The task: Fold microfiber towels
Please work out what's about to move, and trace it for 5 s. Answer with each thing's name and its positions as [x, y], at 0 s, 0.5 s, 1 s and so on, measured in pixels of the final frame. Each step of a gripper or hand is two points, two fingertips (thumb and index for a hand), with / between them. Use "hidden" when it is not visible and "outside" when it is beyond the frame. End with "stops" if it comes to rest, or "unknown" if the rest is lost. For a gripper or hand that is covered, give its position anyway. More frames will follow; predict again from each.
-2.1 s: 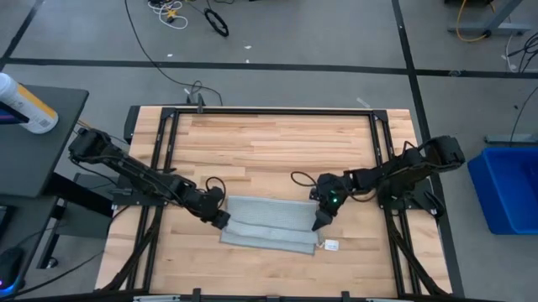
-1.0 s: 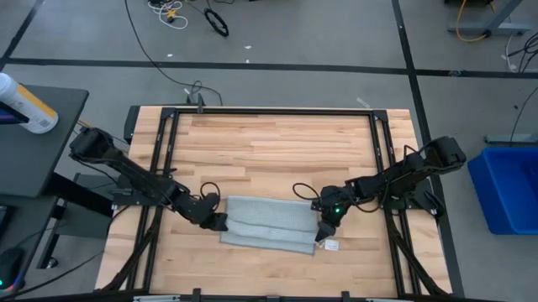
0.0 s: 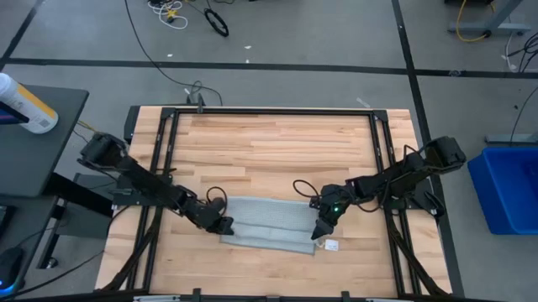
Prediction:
robot's left gripper: [230, 234]/[234, 235] [224, 229]/[229, 230] [225, 227]/[229, 229] [224, 226]/[228, 227] [225, 224]/[229, 225] [227, 222]/[228, 222] [230, 222]/[230, 222] [224, 229]/[224, 229] [215, 237]/[215, 237] [220, 228]/[221, 228] [230, 209]/[234, 211]
robot's right gripper: [312, 239]/[314, 234] [317, 238]/[320, 232] [317, 241]/[320, 236] [314, 238]/[316, 234] [315, 239]/[316, 238] [315, 239]/[315, 239] [315, 239]/[315, 239] [314, 247]/[314, 247] [318, 247]/[318, 247] [312, 250]/[312, 244] [307, 231]/[309, 223]

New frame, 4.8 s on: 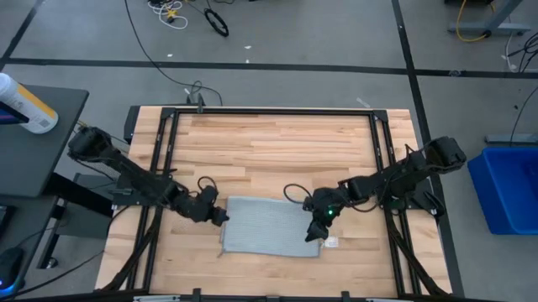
robot's left gripper: [226, 218]/[229, 220] [236, 195]/[240, 197] [230, 188]/[234, 190] [235, 194]/[239, 195] [234, 195]/[238, 197] [234, 189]/[238, 190] [239, 197]/[243, 198] [236, 204]/[240, 205] stops
robot's right gripper: [306, 241]/[308, 232] [307, 220]/[308, 214] [312, 209]/[313, 203] [313, 209]/[315, 203] [314, 214]/[316, 208] [312, 207]/[315, 201] [313, 208]/[315, 202] [314, 212]/[316, 205] [307, 209]/[309, 203] [298, 212]/[300, 204] [303, 210]/[303, 209]

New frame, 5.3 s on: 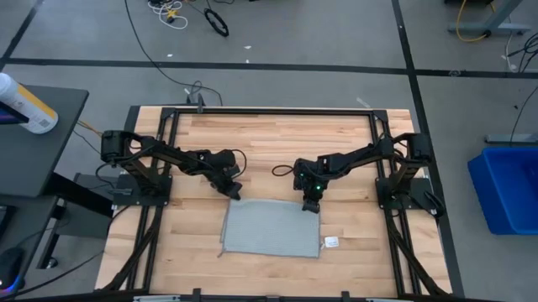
robot's left gripper: [240, 199]/[240, 199] [240, 201]/[242, 202] [239, 195]/[243, 197] [237, 195]/[241, 197] [242, 183]/[246, 185] [243, 180]/[247, 183] [244, 189]/[248, 192] [243, 195]/[245, 198] [245, 195]/[245, 195] [243, 190]/[243, 190] [238, 195]/[238, 195]
robot's right gripper: [304, 209]/[304, 209] [305, 212]/[305, 210] [305, 216]/[306, 209] [305, 216]/[306, 210] [305, 217]/[306, 210] [305, 216]/[306, 210] [305, 218]/[306, 210] [305, 214]/[306, 210] [307, 213]/[307, 213] [307, 212]/[307, 212] [297, 218]/[297, 218]

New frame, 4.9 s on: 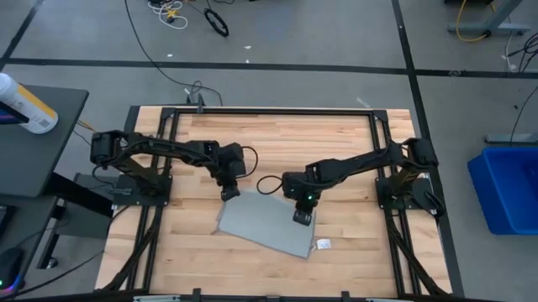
light blue microfiber towel: [266, 222] [262, 221] [261, 225] [260, 228] [259, 232] stops
robot's left gripper: [239, 195]/[239, 195] [232, 191]/[232, 192] [225, 200]/[225, 201] [226, 204]/[226, 204] [227, 211]/[227, 211] [225, 211]/[225, 212] [225, 212]/[225, 212] [226, 212]/[226, 212] [226, 211]/[226, 213] [225, 211]/[226, 216] [230, 212]/[230, 217]
robot's right gripper: [300, 215]/[300, 215] [300, 223]/[300, 223] [294, 229]/[294, 229] [293, 234]/[293, 234] [293, 242]/[293, 242] [290, 244]/[290, 244] [290, 243]/[290, 243] [289, 243]/[289, 243] [288, 249]/[288, 247] [287, 254]/[291, 245] [288, 254]/[292, 245]

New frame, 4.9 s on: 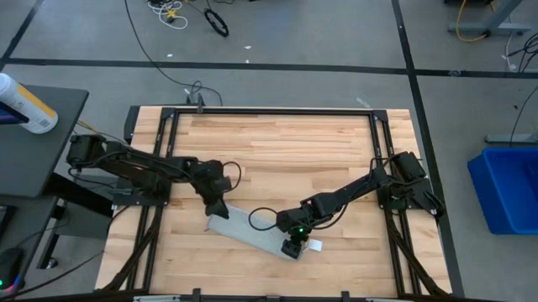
light blue microfiber towel: [256, 232] [256, 231] [256, 231] [256, 231] [256, 231] [256, 231] [255, 231] [254, 230] [253, 230] [246, 228] [238, 223]
hand on the right: outside outside outside outside outside outside outside [104, 5]/[103, 12] outside outside [430, 3]/[424, 7]
hand on the left: outside outside outside outside outside outside outside [90, 23]/[86, 30] [215, 18]/[218, 26] [299, 21]/[304, 31] [370, 31]/[370, 41]
robot's left gripper: [229, 213]/[229, 219] [231, 206]/[231, 211] [229, 212]/[231, 216] [206, 211]/[209, 217] [201, 216]/[203, 221] [201, 216]/[203, 221] [208, 213]/[209, 219] [207, 208]/[209, 210] stops
robot's right gripper: [287, 255]/[292, 245] [285, 248]/[290, 238] [293, 247]/[298, 238] [297, 253]/[303, 243] [302, 259]/[309, 248] [293, 249]/[303, 242] [288, 246]/[297, 240] [289, 247]/[298, 241] [288, 247]/[296, 242] [279, 242]/[279, 242] [262, 224]/[262, 224]

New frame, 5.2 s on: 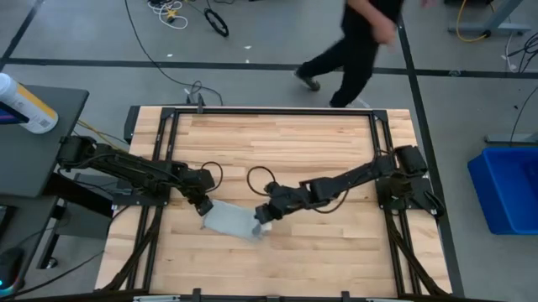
light blue microfiber towel: [235, 221] [235, 219] [234, 219] [233, 218] [232, 218] [232, 218] [231, 218] [226, 215] [221, 214] stops
hand on the left: [394, 36]/[392, 46] [488, 33]/[489, 42] outside outside outside outside outside outside outside outside outside
robot's left gripper: [211, 209]/[211, 209] [213, 212]/[213, 212] [214, 212]/[214, 212] [215, 212]/[215, 212] [215, 212]/[215, 212] [215, 213]/[215, 213] [215, 212]/[215, 212] [209, 206]/[212, 210] [195, 189]/[202, 196] [190, 190]/[196, 196] [187, 195]/[193, 201]
robot's right gripper: [256, 217]/[256, 217] [238, 211]/[238, 211] [230, 213]/[230, 213] [226, 205]/[226, 204] [223, 204]/[223, 204] [215, 218]/[215, 218] [216, 213]/[216, 213] [212, 211]/[221, 209] [206, 208]/[215, 205] [209, 207]/[220, 203] [231, 220]/[242, 213]

